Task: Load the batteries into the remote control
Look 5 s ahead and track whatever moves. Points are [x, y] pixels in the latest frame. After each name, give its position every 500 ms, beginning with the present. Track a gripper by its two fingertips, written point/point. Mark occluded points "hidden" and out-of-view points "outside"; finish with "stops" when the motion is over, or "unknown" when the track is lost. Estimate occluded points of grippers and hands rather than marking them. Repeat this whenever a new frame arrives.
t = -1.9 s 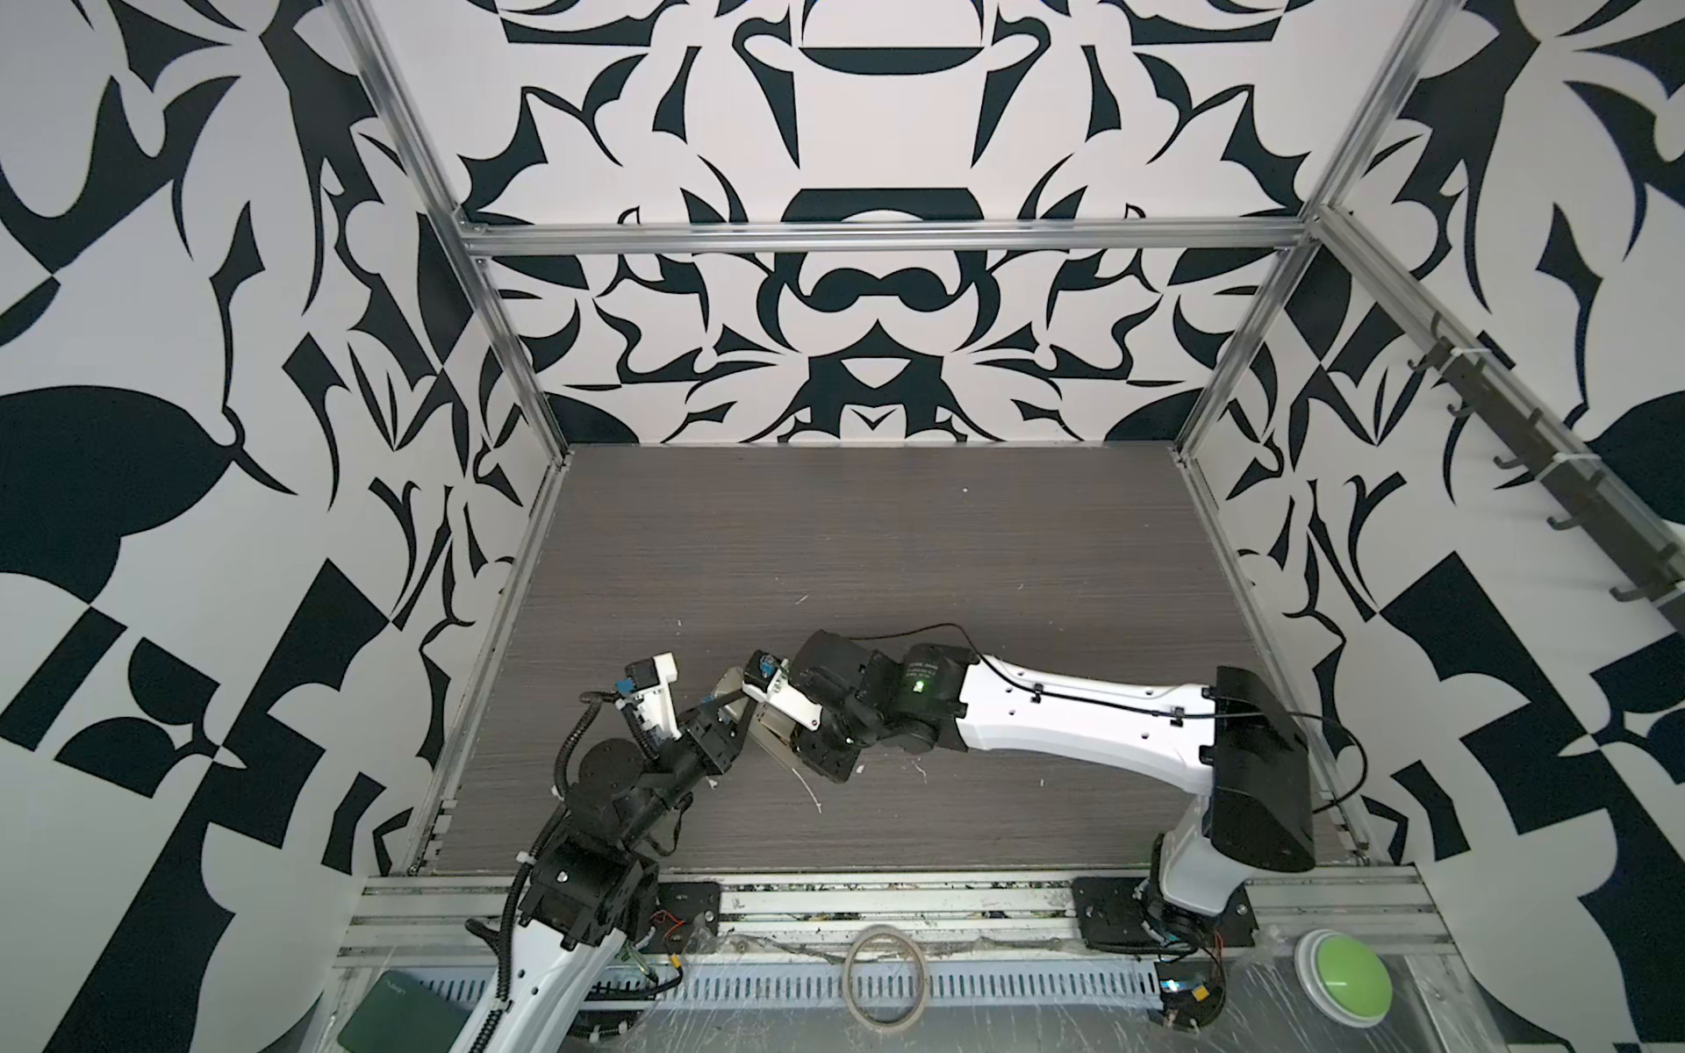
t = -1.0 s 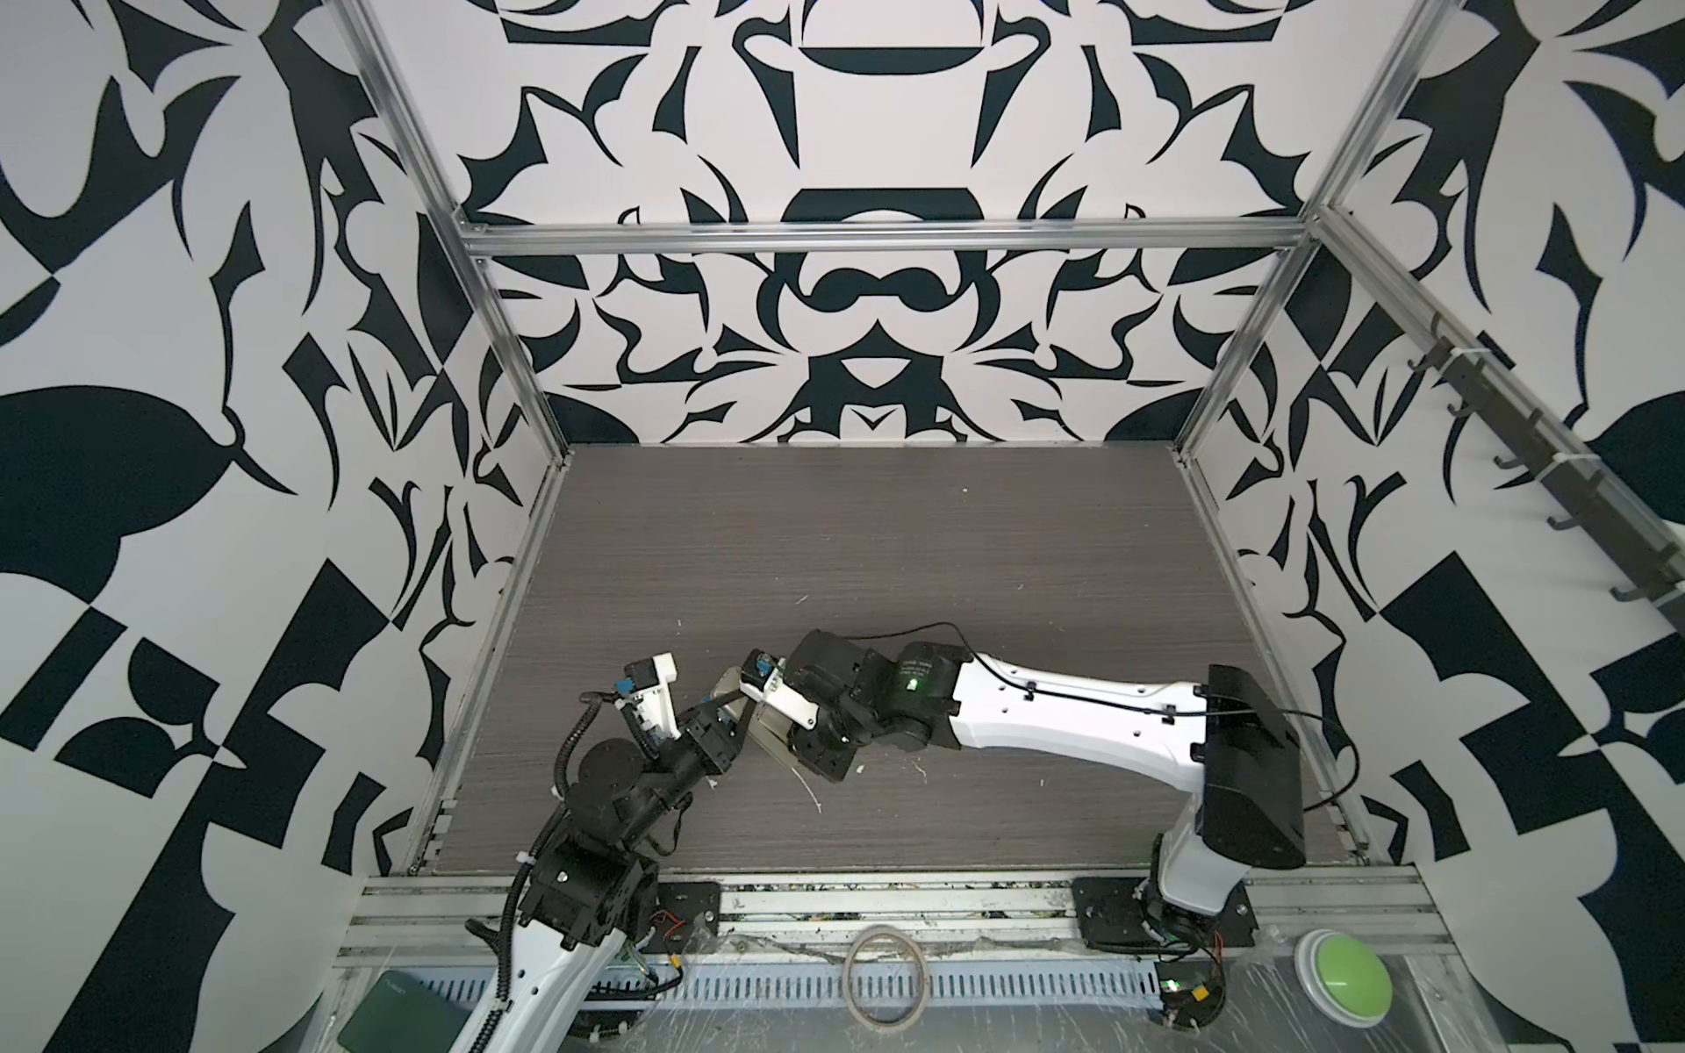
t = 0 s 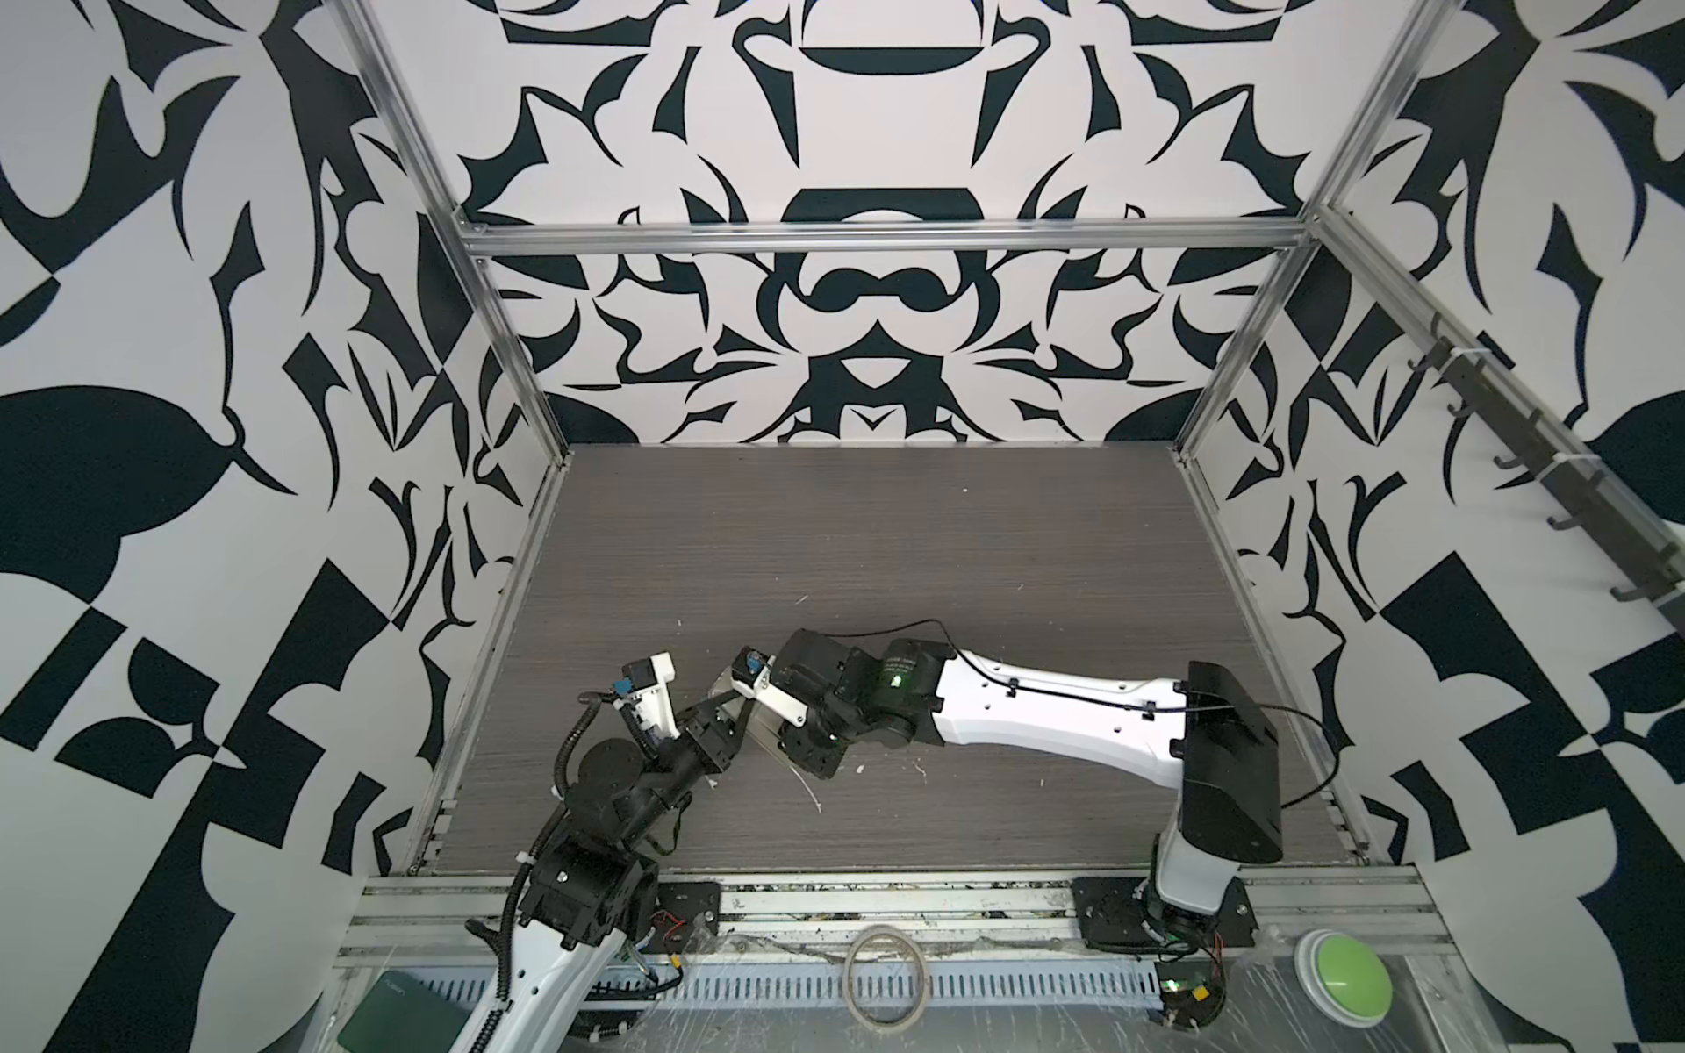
robot's right gripper: [787, 742]/[796, 726] [786, 740]/[795, 725] [785, 741]/[793, 725] [784, 742]/[792, 726] [786, 742]/[794, 727] [784, 745]/[795, 723] [786, 739]/[792, 726] [787, 732]/[789, 727] [796, 714]/[796, 712] [873, 674]/[874, 673] [912, 685]/[913, 684]

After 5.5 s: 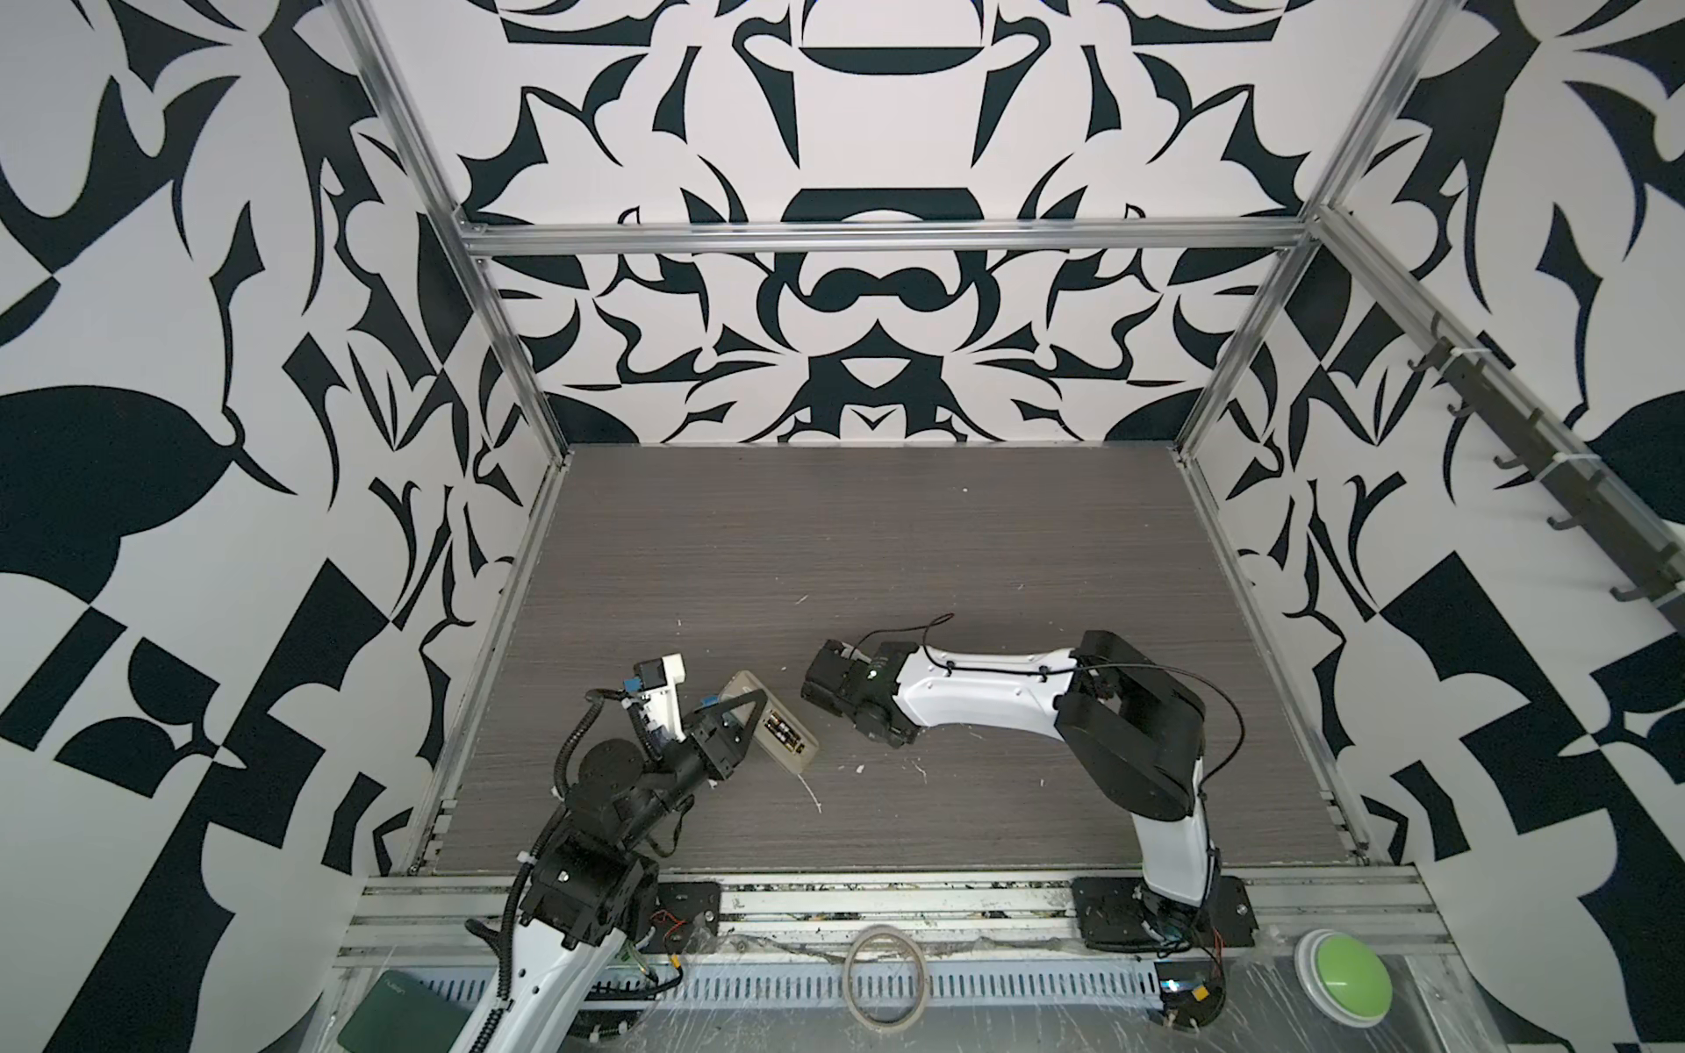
battery cover: hidden hidden hidden hidden hidden hidden [877, 679] [849, 692] [803, 713] [787, 711] [779, 719]
robot's right gripper: [909, 692]/[910, 690] [881, 722]/[899, 698] [895, 718]/[921, 696] [896, 718]/[922, 696] [900, 719]/[922, 699] [902, 713]/[916, 701] [900, 709]/[911, 699] [864, 716]/[874, 701] [820, 736]/[829, 719] [807, 737]/[817, 721] [799, 744]/[808, 728]

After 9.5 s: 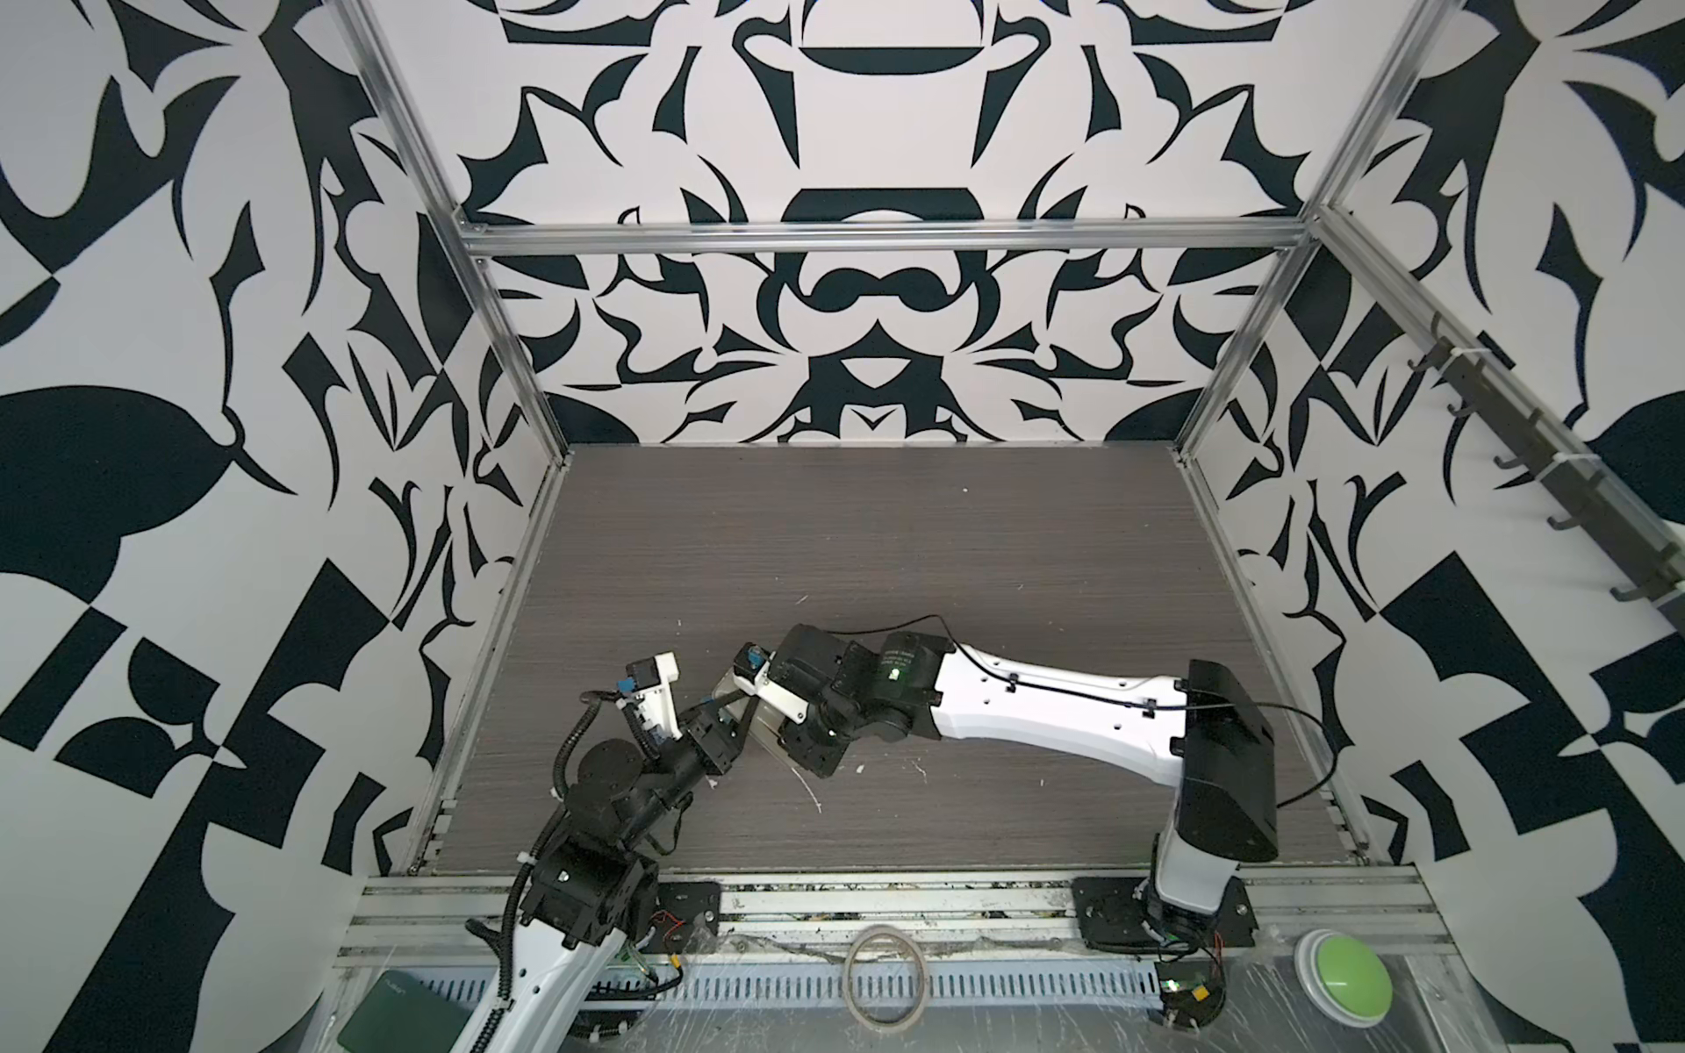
battery cover: [777, 724] [779, 727] [779, 727] [779, 729] hidden hidden hidden [795, 750] stops
robot's right gripper: [787, 746]/[796, 730] [789, 747]/[798, 731] [789, 746]/[800, 731] [789, 746]/[799, 731] [773, 741]/[790, 718] [761, 739]/[786, 705] [765, 726]/[792, 690] [798, 748]/[822, 715] [808, 749]/[830, 719] stops

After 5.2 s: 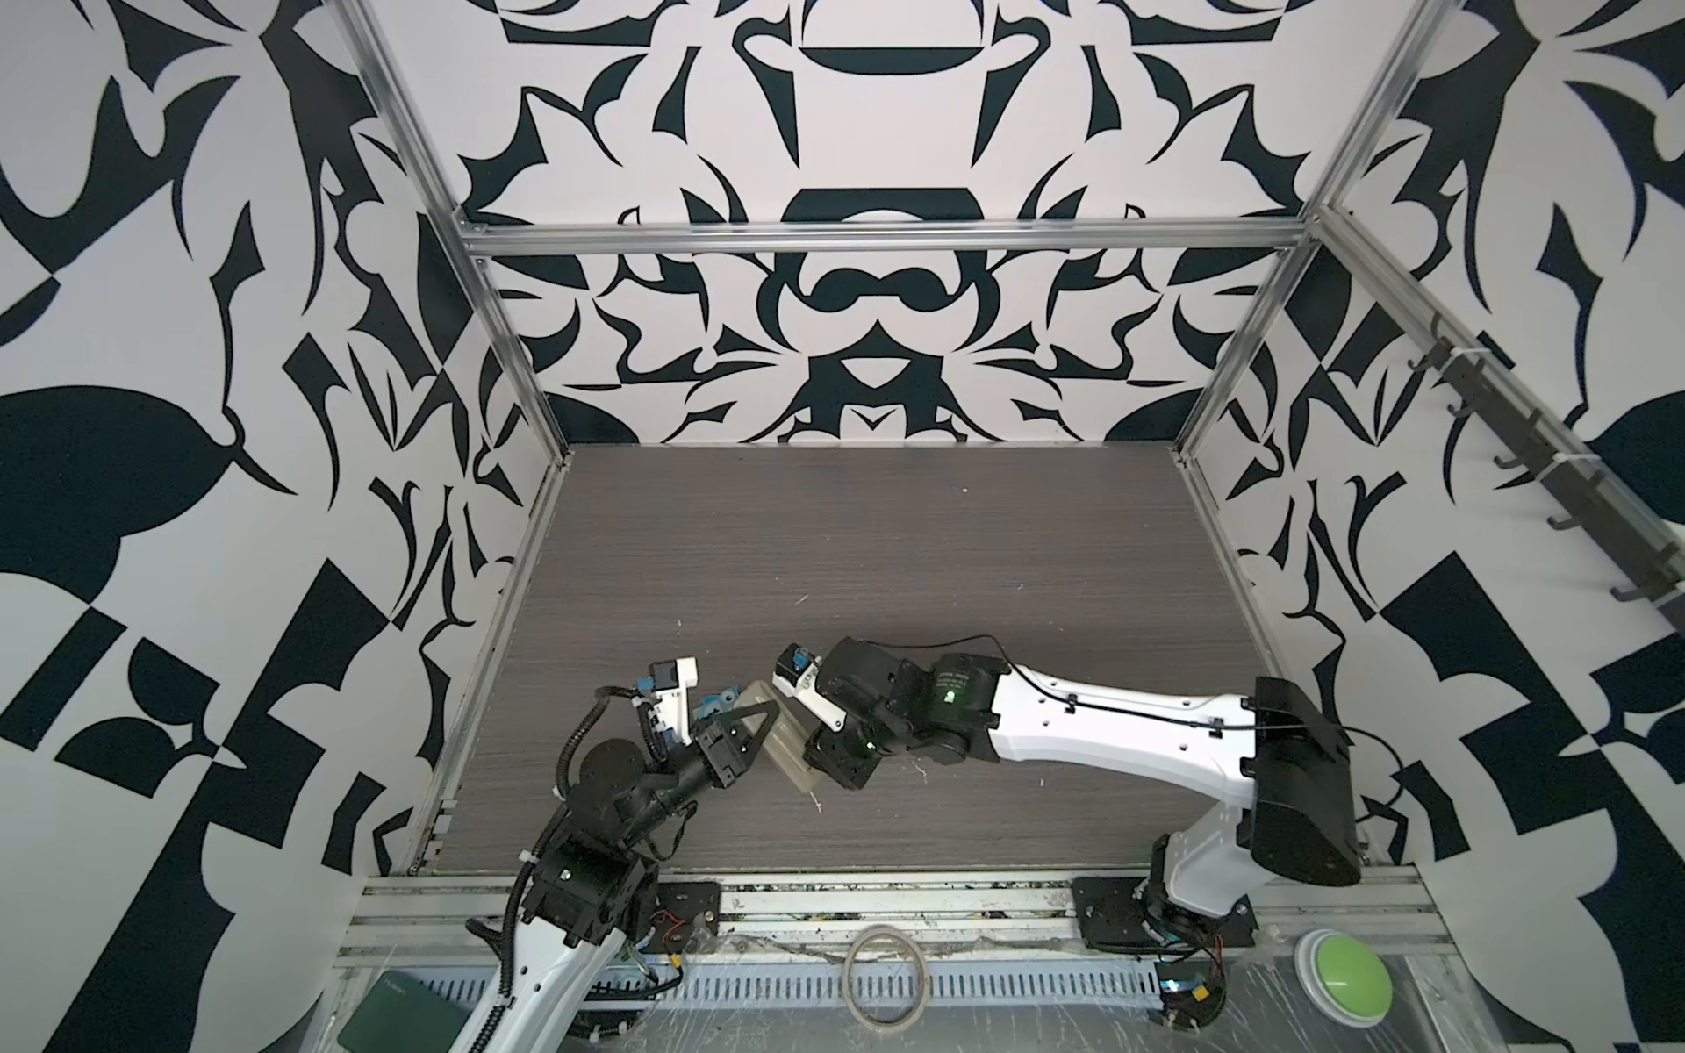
white remote control: [782, 734] [778, 733] [777, 732] [773, 730] [768, 728] [766, 727] [766, 727] [771, 722] [791, 696] [805, 670] [799, 662]
battery cover: [798, 753] [794, 751] [792, 750] [789, 749] [784, 746] [782, 745] [782, 745] [787, 740] [806, 715] [818, 688] [813, 681]
robot's left gripper: [771, 709]/[777, 708] [769, 706]/[775, 705] [768, 706]/[774, 704] [762, 708]/[768, 704] [759, 705]/[765, 701] [757, 703]/[763, 699] [756, 702]/[762, 697] [756, 702]/[763, 698] [756, 707]/[784, 700] [779, 688]/[804, 698] [795, 660]/[812, 685]
robot's right gripper: [808, 758]/[829, 730] [805, 753]/[826, 725] [805, 752]/[827, 723] [795, 754]/[828, 703] [781, 767]/[813, 718] [777, 771]/[803, 733] [777, 766]/[797, 735] [778, 765]/[798, 734] [803, 739]/[824, 714] [805, 721]/[820, 700] [806, 722]/[812, 698]

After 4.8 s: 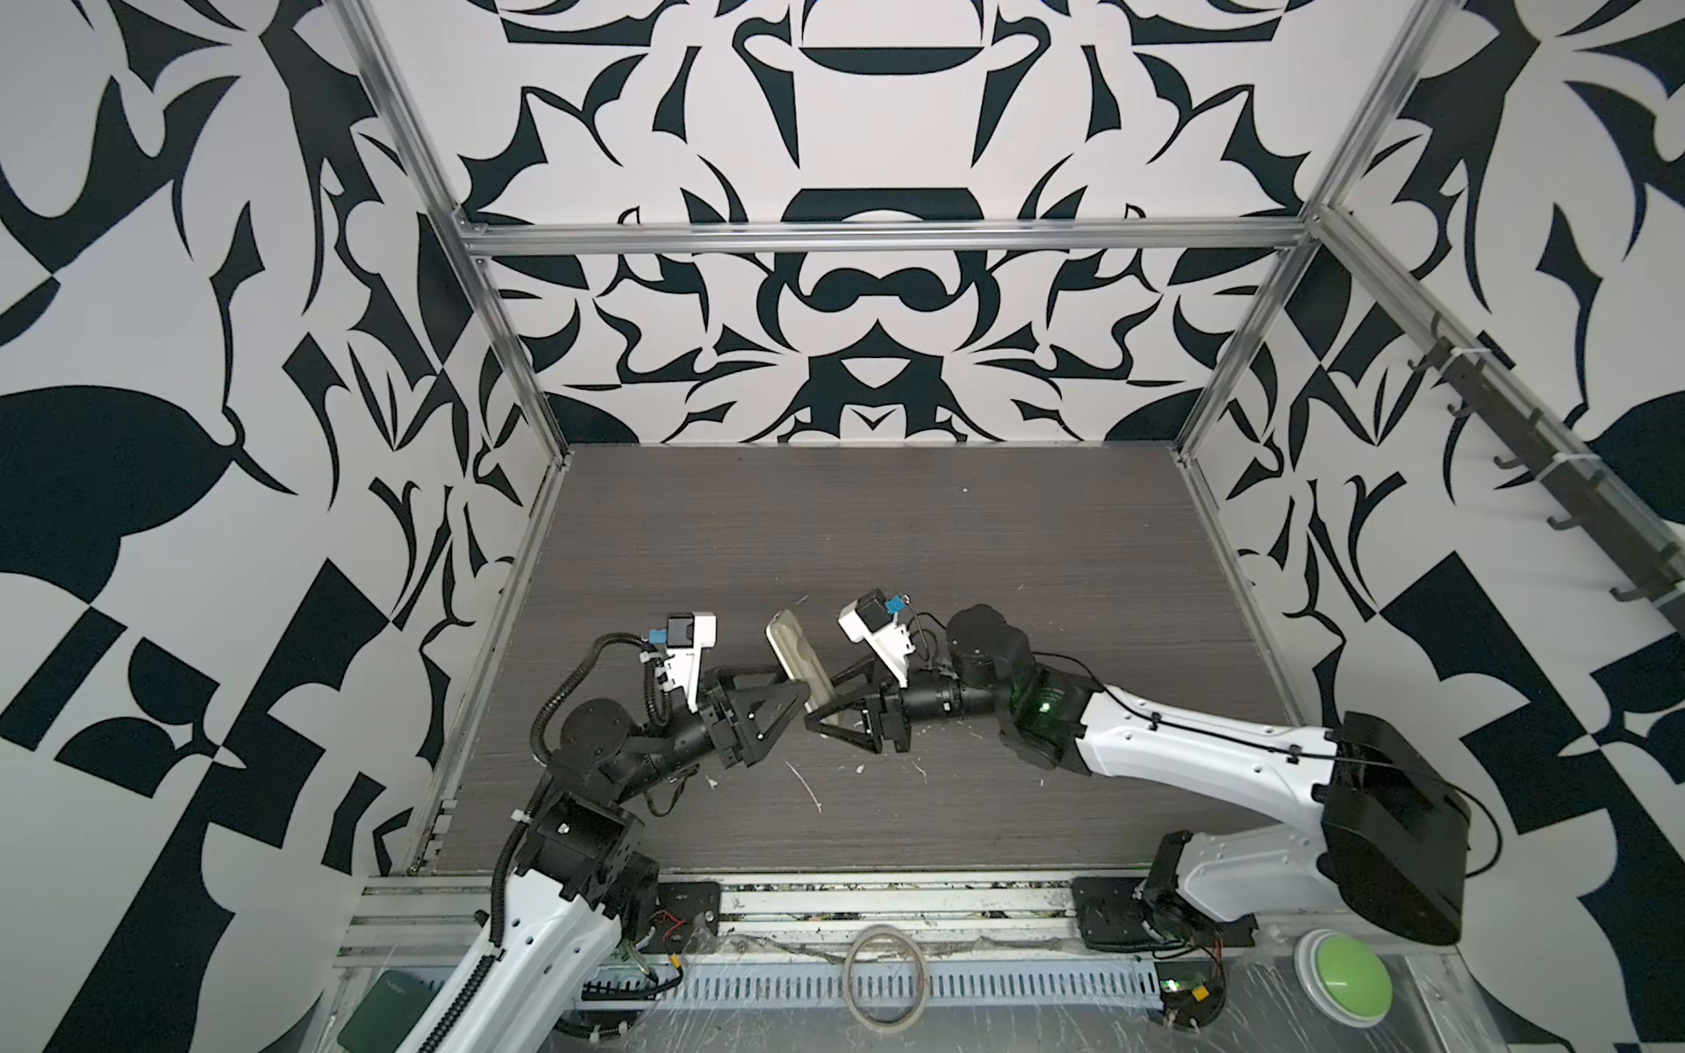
white remote control: [800, 663] [798, 661] [798, 655] [798, 657] [798, 659] [795, 657] [785, 658] [780, 676] [781, 693] [800, 707] [811, 713]
robot's left gripper: [789, 670]/[809, 690] [803, 660]/[817, 688] [813, 661]/[821, 686] [813, 666]/[818, 686] [815, 663]/[820, 682] [800, 652]/[813, 665] [787, 657]/[810, 657] [775, 678]/[802, 670] [771, 700]/[802, 691] [790, 710]/[823, 705] [799, 719]/[833, 715]
robot's right gripper: [808, 720]/[815, 696] [805, 723]/[807, 700] [807, 720]/[805, 696] [808, 725]/[805, 700] [809, 729]/[805, 699] [811, 732]/[822, 687] [850, 713]/[887, 669] [871, 712]/[915, 670] [877, 718]/[922, 674] stops

